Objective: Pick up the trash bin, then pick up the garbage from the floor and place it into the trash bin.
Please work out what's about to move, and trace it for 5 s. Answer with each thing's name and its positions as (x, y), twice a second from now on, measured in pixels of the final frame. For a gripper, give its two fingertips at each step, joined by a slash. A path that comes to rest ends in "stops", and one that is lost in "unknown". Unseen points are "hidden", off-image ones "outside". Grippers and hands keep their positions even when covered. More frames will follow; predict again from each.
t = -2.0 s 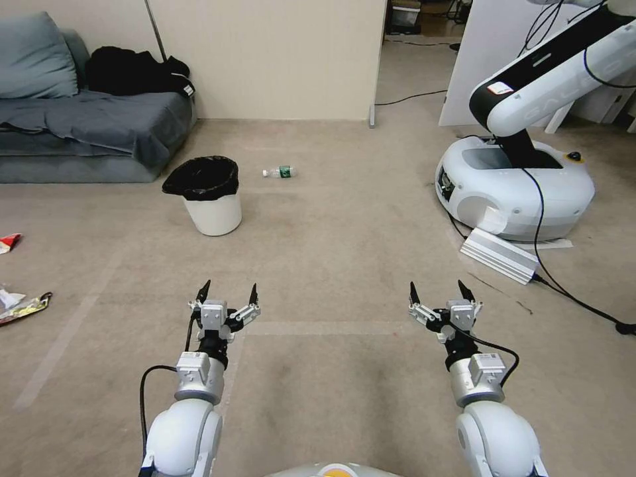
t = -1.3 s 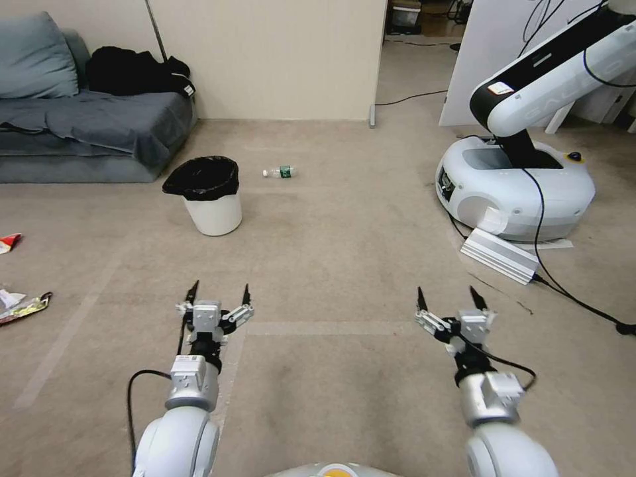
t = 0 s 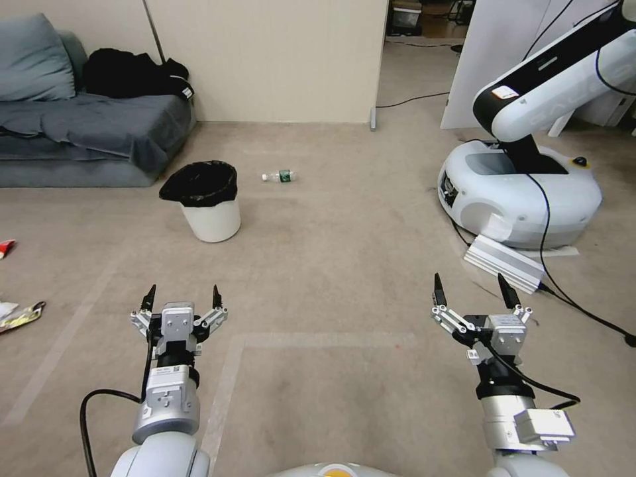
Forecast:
white trash bin with black liner: (203, 201) (191, 228) (176, 259) (154, 297) (125, 344) (120, 355) stops
clear plastic bottle with green label: (279, 176) (277, 194) (274, 216) (270, 241) (264, 269) stops
robot's left gripper: (154, 289)/(215, 287) (154, 292)/(214, 290) (149, 292)/(210, 289) (138, 291)/(201, 287) (135, 292)/(198, 287) (125, 289)/(190, 283) (89, 284)/(158, 271) (60, 289)/(130, 270) (29, 310)/(102, 287) (41, 325)/(109, 305) (37, 334)/(105, 313)

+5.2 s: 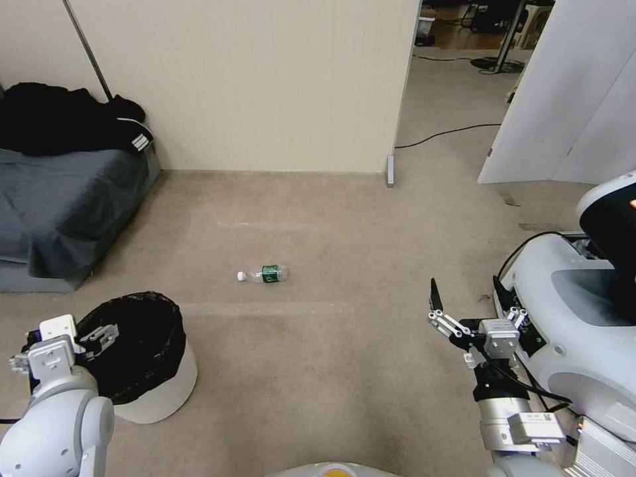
white trash bin with black liner: (119, 357) (119, 357) (119, 357) (119, 357) (124, 361) (137, 361) (147, 351) (156, 341) (164, 332) (167, 328) (171, 331)
robot's left gripper: (27, 345)/(96, 322) (22, 364)/(89, 339) (13, 388)/(80, 360) (18, 403)/(83, 373) (58, 399)/(102, 378) (77, 389)/(102, 378) (83, 385)/(104, 375) (95, 353)/(96, 352) (97, 328)/(98, 328) (94, 325)/(95, 324) (98, 330)/(99, 330)

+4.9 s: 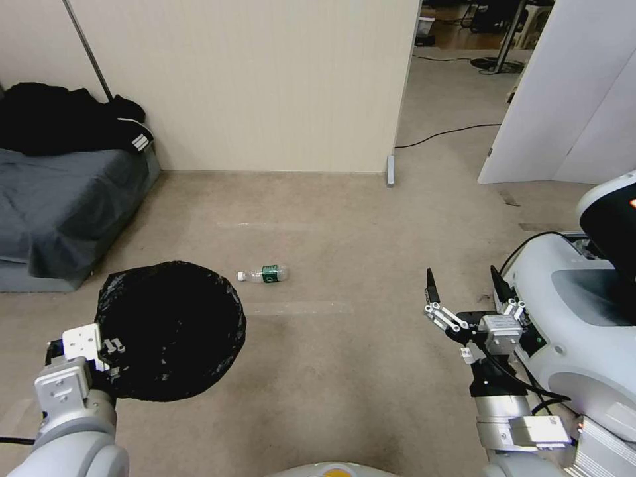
clear plastic bottle with green label: (263, 274) (262, 279) (260, 293) (260, 302) (263, 303) (292, 297) (330, 295) (332, 297) (334, 306) (335, 323) (335, 337)
robot's right gripper: (490, 270)/(429, 273) (484, 271)/(424, 275) (487, 270)/(426, 274) (487, 267)/(426, 272) (487, 267)/(426, 272) (488, 267)/(427, 272) (487, 266)/(426, 272) (485, 266)/(424, 272) (485, 267)/(424, 274) (480, 264)/(419, 272) (448, 247)/(395, 267)

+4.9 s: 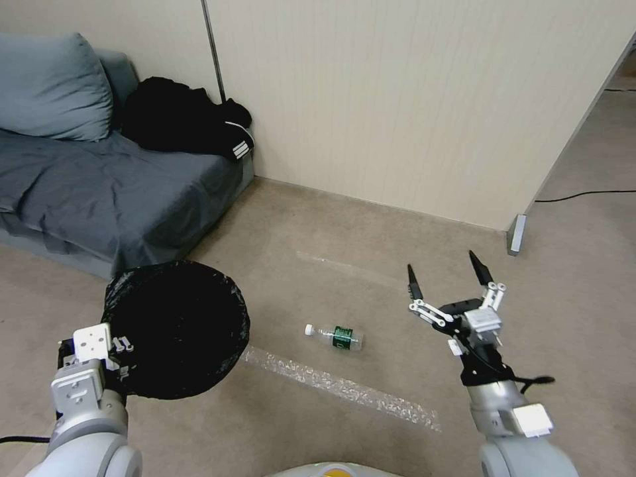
white trash bin with black liner: (177, 330) (180, 335) (181, 341) (180, 344) (179, 348) (177, 350) (182, 352) (190, 353) (197, 355) (203, 357) (207, 358)
clear plastic bottle with green label: (335, 337) (335, 337) (335, 337) (335, 337) (335, 337) (335, 337) (335, 337) (335, 339) (318, 301) (289, 267) (228, 285)
robot's left gripper: (108, 326)/(109, 326) (112, 330)/(113, 330) (114, 335)/(115, 335) (112, 338)/(113, 338) (110, 341)/(111, 341) (107, 344)/(108, 344) (115, 346)/(116, 346) (124, 345)/(125, 345) (129, 345)/(130, 344) (140, 347)/(140, 347) (144, 346)/(145, 346)
robot's right gripper: (459, 250)/(403, 267) (391, 268)/(356, 296) (352, 302)/(332, 337) (332, 317)/(317, 353) (331, 325)/(319, 361) (344, 319)/(332, 352) (344, 324)/(335, 347) (340, 338)/(337, 345) (339, 321)/(336, 327) (293, 253)/(287, 260) (237, 298)/(231, 308)

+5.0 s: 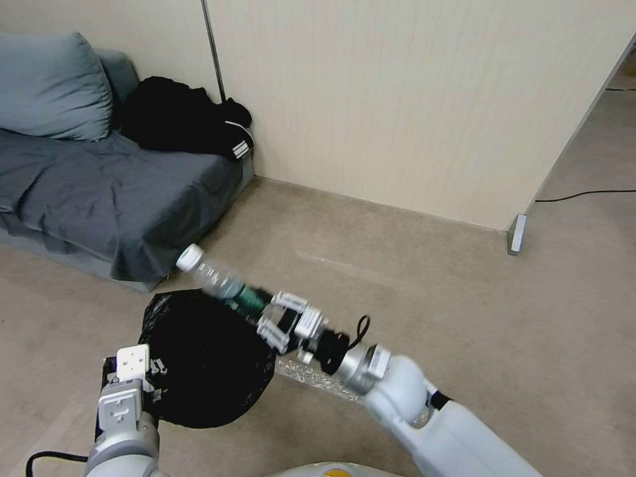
white trash bin with black liner: (207, 358) (206, 354) (206, 351) (206, 347) (206, 345) stops
clear plastic bottle with green label: (228, 285) (222, 310) (216, 335) (211, 354) (206, 352) (201, 350) stops
robot's left gripper: (144, 346)/(145, 346) (146, 343)/(147, 343) (146, 342)/(146, 342) (142, 341)/(143, 341) (145, 344)/(146, 344) (144, 335)/(145, 335) (142, 328)/(143, 328) (143, 328)/(144, 328) (142, 329)/(143, 328) stops
robot's right gripper: (237, 298)/(231, 308) (226, 326)/(220, 335) (232, 316)/(210, 351) (240, 285)/(203, 339) (352, 236)/(300, 266) (413, 241)/(361, 255) (428, 251)/(378, 260) (425, 250)/(375, 259) (422, 251)/(373, 260) (423, 249)/(373, 260) (424, 246)/(373, 257)

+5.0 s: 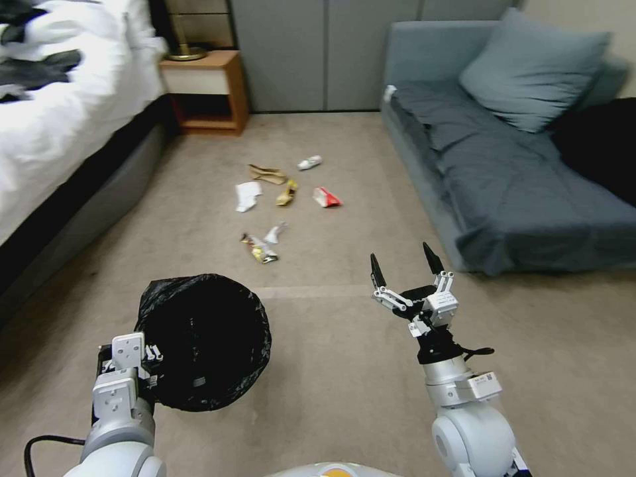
white trash bin with black liner: (204, 342) (202, 340) (200, 340) (198, 339) (196, 339) (192, 338) (189, 336) (183, 334) (167, 335) (157, 341) (153, 343)
clear plastic bottle with green label: (196, 351) (194, 349) (192, 349) (191, 348) (189, 347) (185, 347) (182, 346) (178, 343) (165, 346) (155, 352) (150, 355)
robot's left gripper: (140, 333)/(141, 333) (140, 331)/(140, 331) (136, 330)/(137, 330) (134, 329)/(135, 329) (129, 331)/(130, 331) (126, 329)/(127, 329) (122, 329)/(123, 328) (118, 329)/(119, 328) (94, 334)/(95, 334) (83, 341)/(84, 341) (79, 343)/(80, 343)
robot's right gripper: (424, 246)/(373, 257) (423, 244)/(373, 255) (419, 244)/(370, 254) (419, 244)/(370, 255) (413, 245)/(365, 257) (413, 245)/(364, 258) (412, 242)/(363, 256) (406, 235)/(359, 249) (334, 273)/(298, 293) (287, 329)/(256, 357) (262, 354)/(235, 388)

